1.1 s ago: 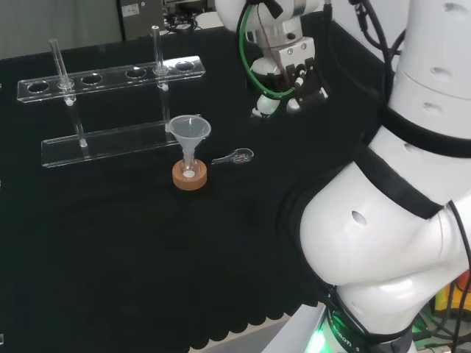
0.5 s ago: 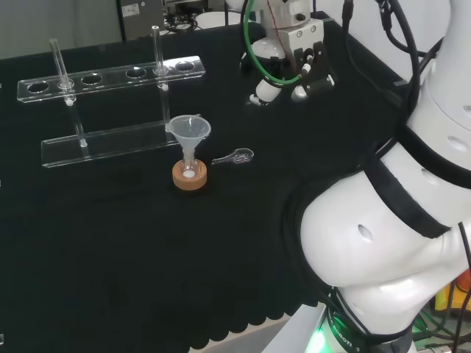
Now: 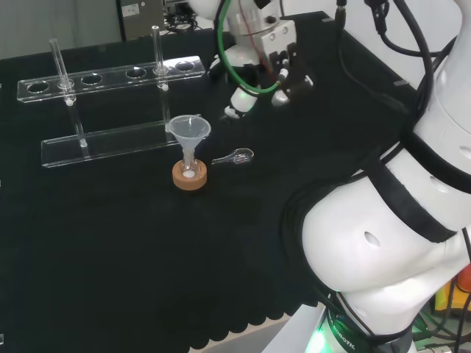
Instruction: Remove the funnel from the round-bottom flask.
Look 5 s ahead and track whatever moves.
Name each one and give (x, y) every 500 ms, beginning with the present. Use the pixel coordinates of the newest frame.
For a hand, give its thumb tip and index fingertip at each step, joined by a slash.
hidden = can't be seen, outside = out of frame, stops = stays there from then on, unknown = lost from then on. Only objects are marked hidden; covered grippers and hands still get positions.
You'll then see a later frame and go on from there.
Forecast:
white and black robot hand: (222, 122)/(212, 79) (203, 134)/(191, 91) (191, 140)/(177, 99) (186, 144)/(173, 104) (186, 147)/(173, 109) (186, 149)/(174, 114) (188, 151)/(178, 116) (189, 153)/(179, 119) (190, 151)/(178, 118) (190, 151)/(175, 119) (190, 152)/(176, 121)

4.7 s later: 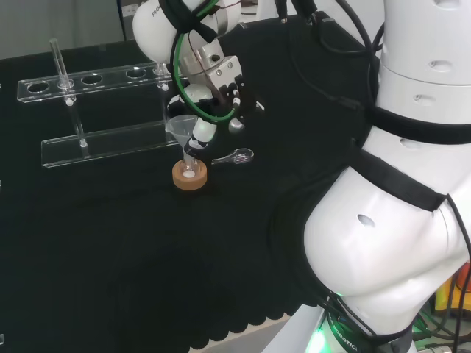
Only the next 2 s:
translucent plastic funnel: (187, 135) (187, 135) (186, 130) (184, 115) (183, 99)
white and black robot hand: (189, 152)/(174, 119) (190, 153)/(177, 123) (191, 150)/(177, 119) (189, 135)/(176, 103) (188, 120)/(174, 87)

